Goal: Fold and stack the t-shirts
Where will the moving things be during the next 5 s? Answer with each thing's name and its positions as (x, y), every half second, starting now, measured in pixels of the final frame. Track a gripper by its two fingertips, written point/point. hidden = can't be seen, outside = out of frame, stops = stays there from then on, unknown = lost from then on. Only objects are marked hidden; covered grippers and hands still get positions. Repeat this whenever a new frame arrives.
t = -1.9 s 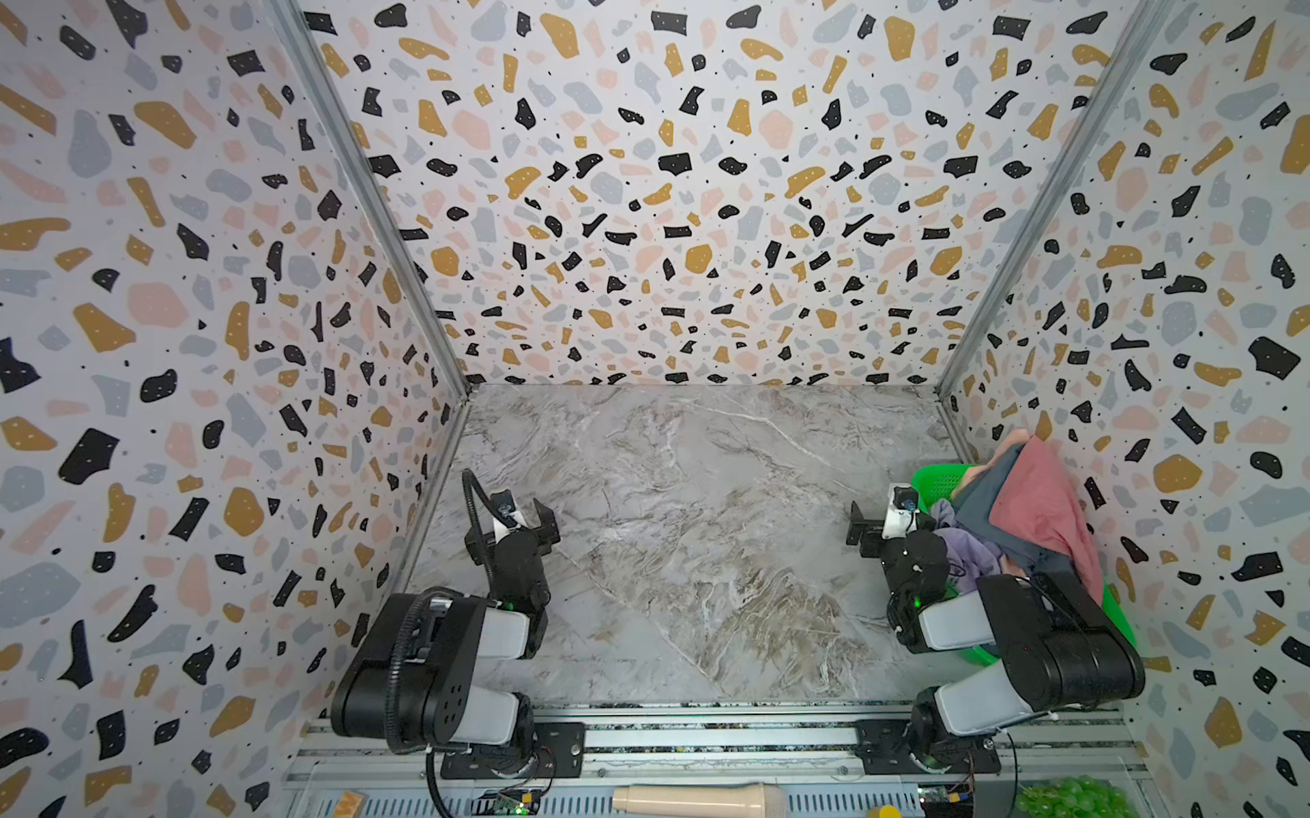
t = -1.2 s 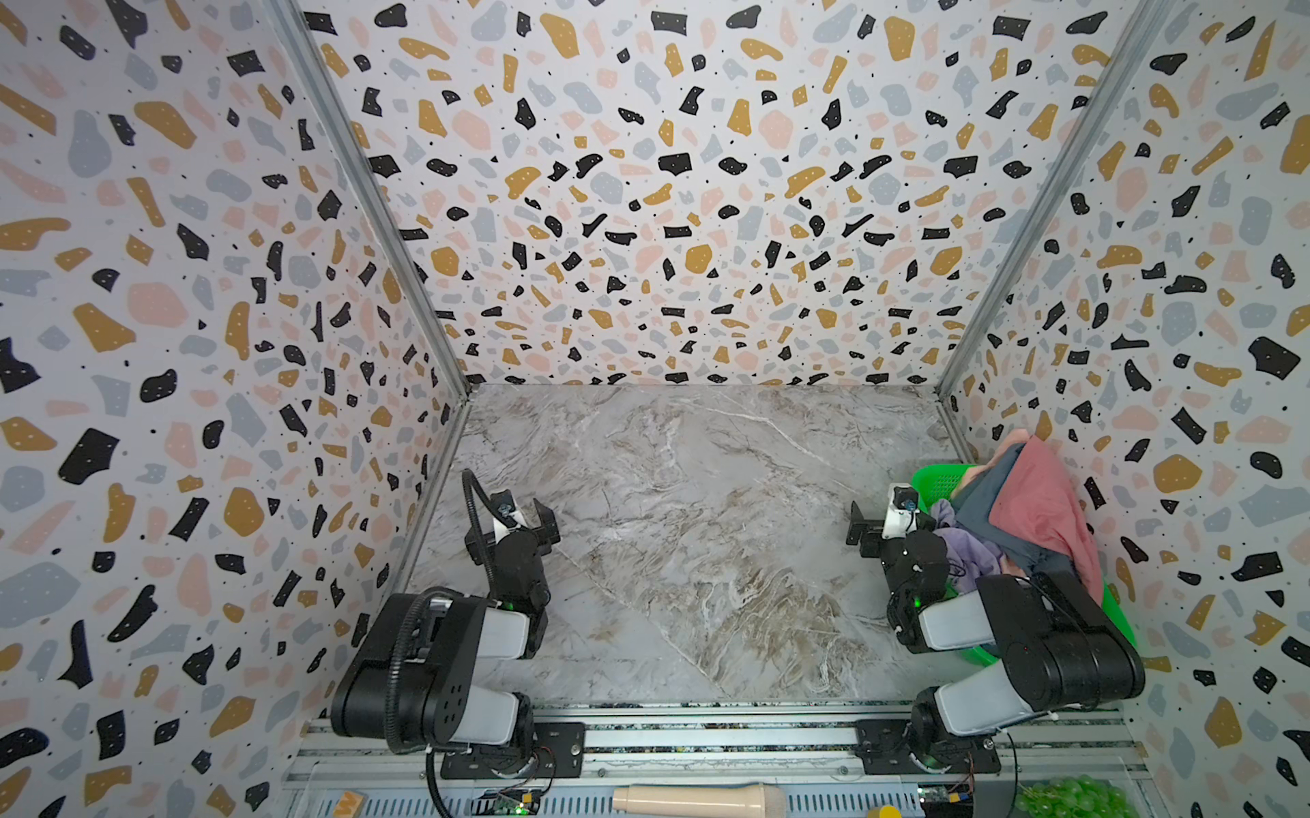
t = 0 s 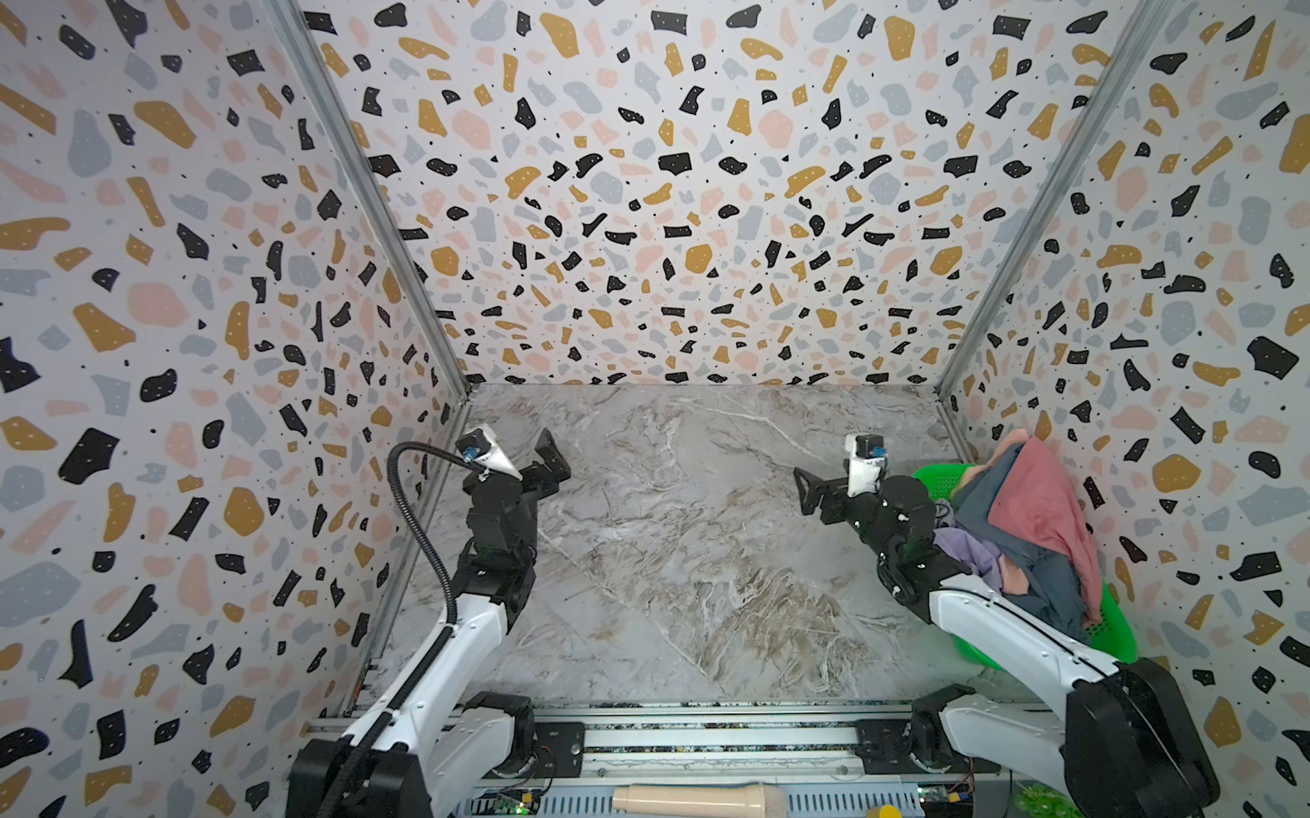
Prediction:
coral pink t-shirt: (1048, 519) (1048, 519) (1048, 519) (1048, 514) (1034, 507) (1035, 509) (1039, 502) (1053, 476) (1012, 386) (819, 394) (740, 438)
slate grey t-shirt: (1017, 548) (1017, 548) (1017, 555) (1014, 551) (1013, 554) (1013, 551) (1014, 549) (1017, 547) (991, 564) (970, 570) (966, 571)
peach t-shirt: (1003, 503) (1003, 503) (1003, 503) (1003, 503) (1003, 503) (1003, 503) (1003, 503) (1003, 503) (973, 484) stops
robot's left gripper: (499, 455)/(549, 433) (606, 469)/(640, 451) (607, 431)/(650, 423) (620, 434)/(661, 428) (622, 436)/(663, 430) (622, 436)/(663, 430) (622, 436)/(663, 430) (622, 436)/(663, 430) (621, 423)/(664, 419) (572, 379)/(624, 372) (586, 412)/(633, 404)
robot's right gripper: (795, 471)/(838, 464) (755, 500)/(789, 497) (979, 431)/(1030, 460) (1039, 499)/(1060, 515) (1037, 469)/(1051, 479) (1029, 477)/(1054, 494) (1031, 490)/(1034, 492) (1064, 443)/(1066, 444) (1027, 240)/(1030, 240) (806, 229)/(808, 228) (803, 392)/(846, 394)

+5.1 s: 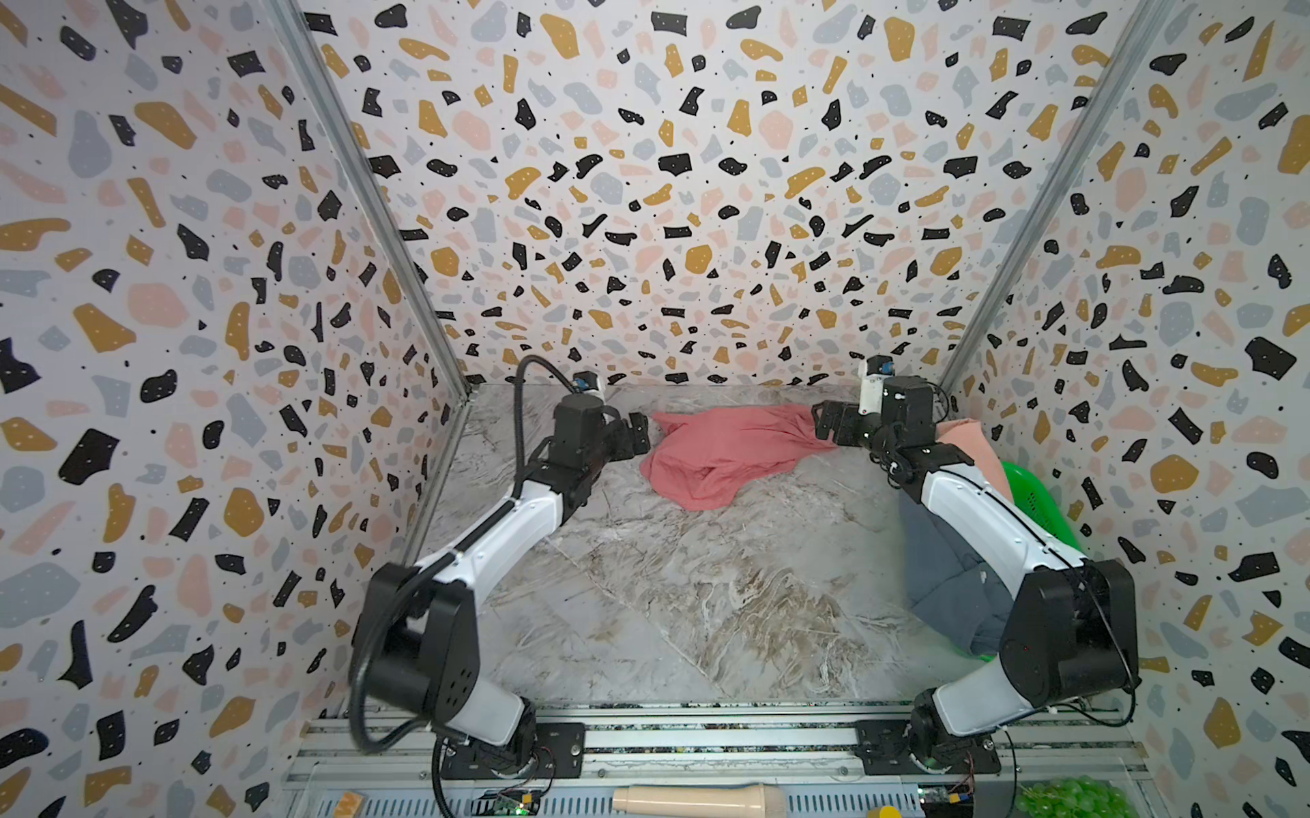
coral pink t-shirt: (731, 448) (731, 448) (731, 448) (714, 375) (712, 458) stops
robot's left gripper: (602, 427)/(647, 420) (649, 445)/(683, 441) (668, 455)/(680, 453) (634, 338)/(635, 338) (559, 436)/(606, 427) (596, 470)/(630, 461) (662, 491)/(693, 488) (691, 499)/(698, 498) (684, 492)/(687, 493) (635, 500)/(672, 501) (638, 516)/(658, 515)
robot's right gripper: (811, 407)/(854, 412) (783, 422)/(820, 428) (808, 429)/(808, 429) (847, 312)/(848, 312) (853, 448)/(882, 460) (832, 440)/(859, 451) (814, 454)/(840, 464) (813, 449)/(839, 458) (822, 449)/(848, 457) (836, 443)/(863, 452) (833, 451)/(859, 461)

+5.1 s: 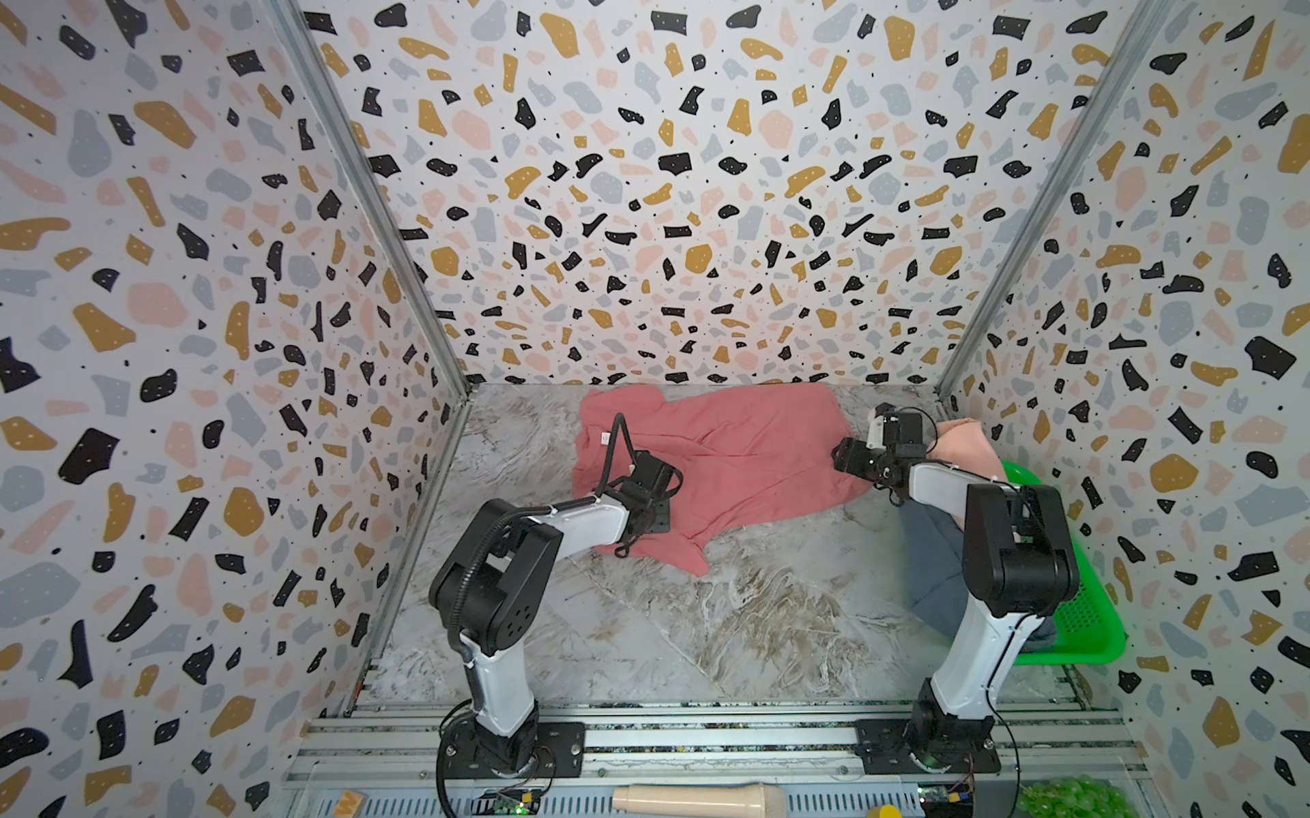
robot's left gripper: (638, 513)/(657, 513) (637, 506)/(647, 505) (640, 498)/(641, 498) (645, 523)/(654, 524) (633, 485)/(668, 485) (641, 505)/(671, 500) (635, 511)/(664, 504) (619, 508)/(648, 499) (623, 509)/(651, 502) (616, 512)/(644, 501) (583, 502)/(607, 487)
robot's right gripper: (833, 451)/(859, 461) (831, 456)/(857, 465) (831, 457)/(856, 466) (832, 458)/(857, 467) (831, 455)/(857, 464) (822, 447)/(846, 454) (833, 454)/(835, 454) (866, 484)/(877, 488) (847, 483)/(876, 493) (821, 500)/(838, 504) (846, 528)/(867, 534)

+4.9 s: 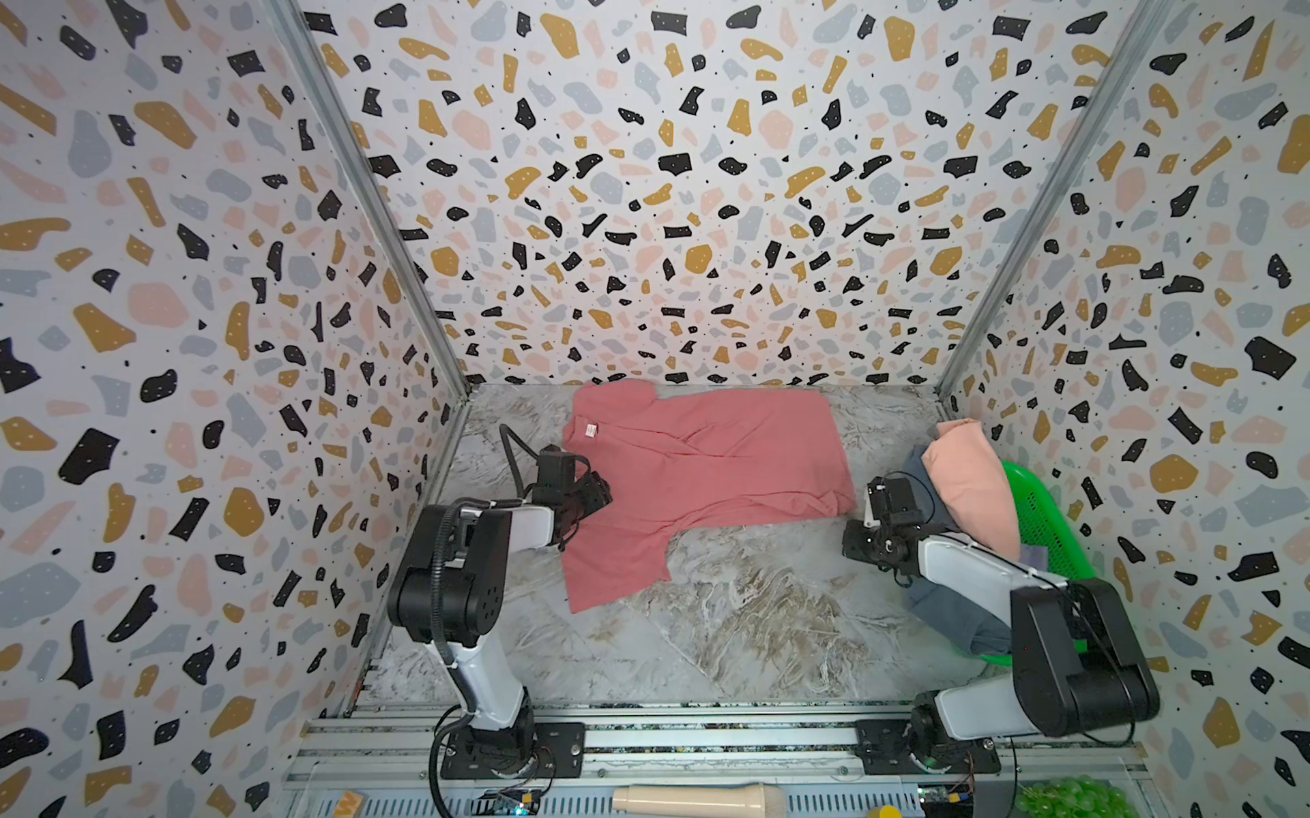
coral pink t-shirt: (686, 474) (686, 474) (687, 476) (690, 480) (693, 484) (696, 468) (698, 448) (691, 455) (665, 440) (641, 301) (639, 460)
robot's left gripper: (584, 502)/(608, 487) (588, 498)/(613, 483) (579, 508)/(607, 493) (546, 533)/(578, 515) (556, 607)/(589, 590) (580, 589)/(598, 580) (561, 446)/(561, 446) (434, 307)/(434, 307) (497, 216)/(497, 216) (419, 233)/(419, 233) (485, 485)/(523, 466)
robot's right gripper: (849, 541)/(858, 543) (815, 511)/(838, 518) (829, 504)/(829, 504) (856, 545)/(875, 553) (841, 556)/(871, 571) (832, 548)/(847, 556) (855, 443)/(855, 444) (918, 303)/(919, 303) (836, 271)/(837, 271) (874, 284)/(874, 283) (856, 462)/(886, 466)

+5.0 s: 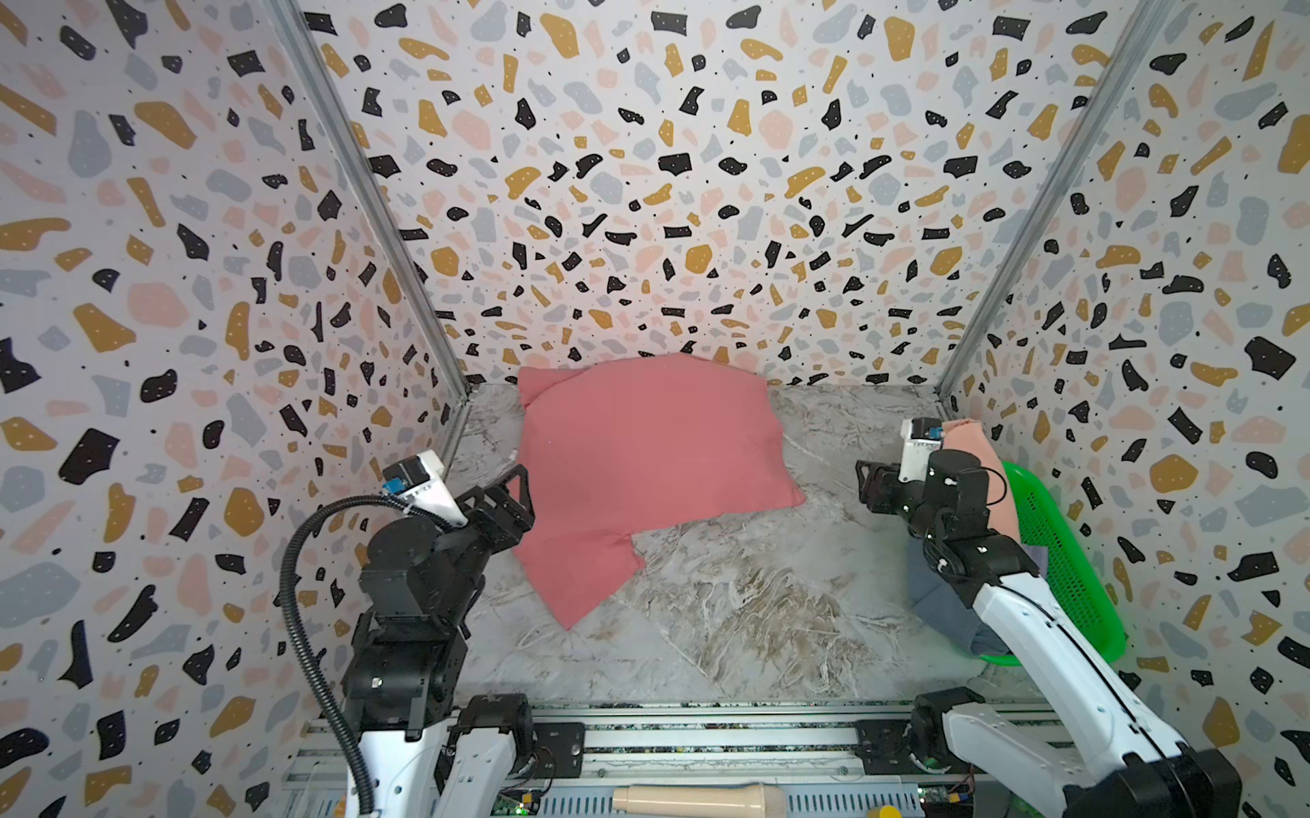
coral pink t-shirt: (639, 460) (635, 470) (635, 472) (635, 497) (643, 515) (643, 515) (643, 515) (649, 519) stops
robot's left gripper: (485, 485)/(523, 466) (530, 462)/(565, 439) (555, 485)/(589, 460) (553, 525)/(587, 498) (544, 537)/(583, 510) (548, 390)/(584, 370) (548, 414)/(579, 391) (572, 396)/(595, 373) (551, 388)/(583, 367) (539, 480)/(573, 456) (543, 513)/(575, 486)
robot's right gripper: (856, 462)/(886, 466) (801, 426)/(825, 429) (731, 436)/(748, 438) (750, 500)/(768, 505) (775, 515)/(797, 519) (734, 406)/(754, 407) (724, 439)/(741, 444) (753, 474)/(773, 481) (763, 421)/(784, 427) (723, 486)/(744, 491) (755, 493)/(776, 499)

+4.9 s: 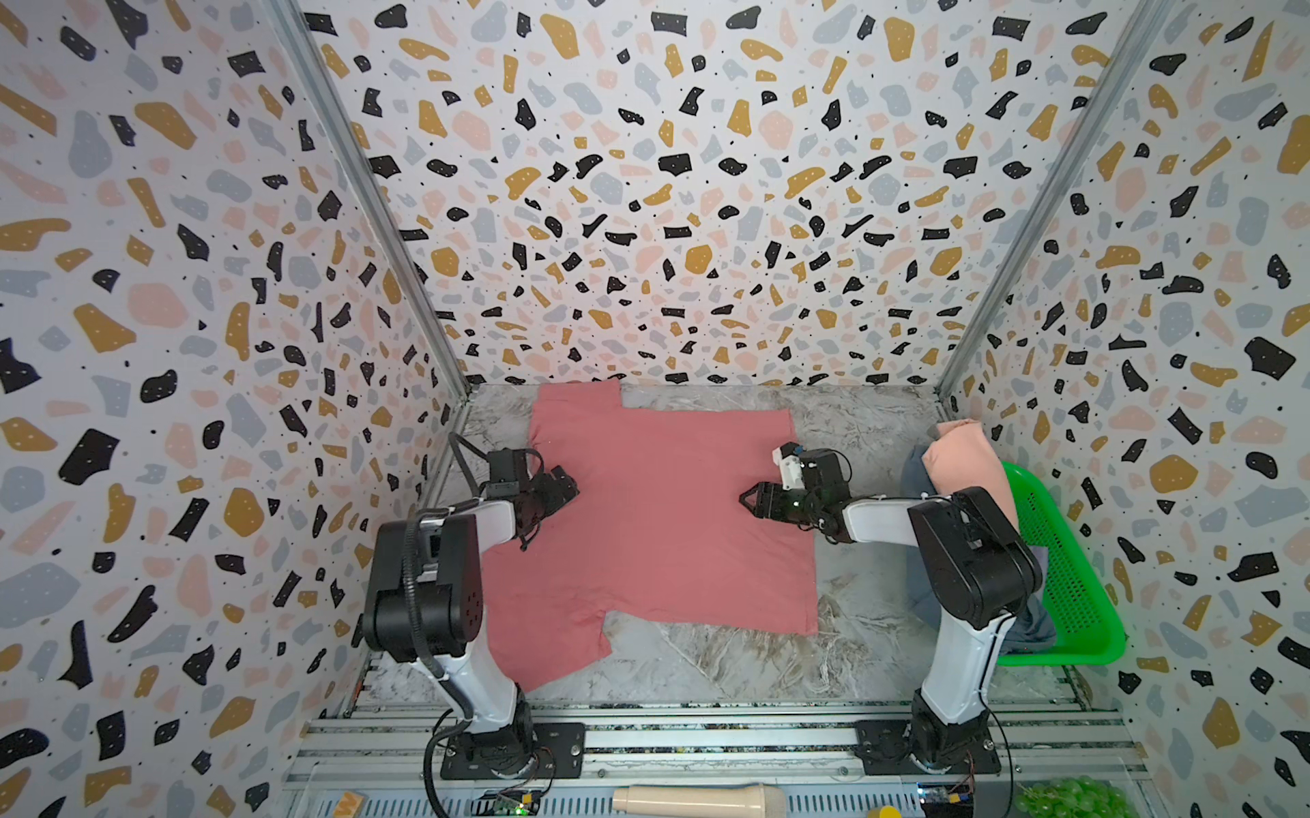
robot's left gripper: (541, 510)/(574, 483) (542, 425)/(572, 401) (557, 442)/(584, 418) (537, 436)/(573, 422) (520, 427)/(559, 419) (535, 402)/(569, 391) (550, 403)/(576, 390) (574, 403)/(579, 400) (578, 402)/(580, 402) (573, 378)/(574, 378) (559, 398)/(559, 398)
robot's right gripper: (743, 498)/(765, 503) (759, 483)/(780, 489) (741, 489)/(762, 494) (745, 487)/(766, 492) (744, 488)/(766, 491) (769, 409)/(795, 412) (769, 398)/(794, 403) (769, 391)/(790, 399) (776, 400)/(777, 401) (779, 381)/(780, 381) (790, 386)/(791, 386)

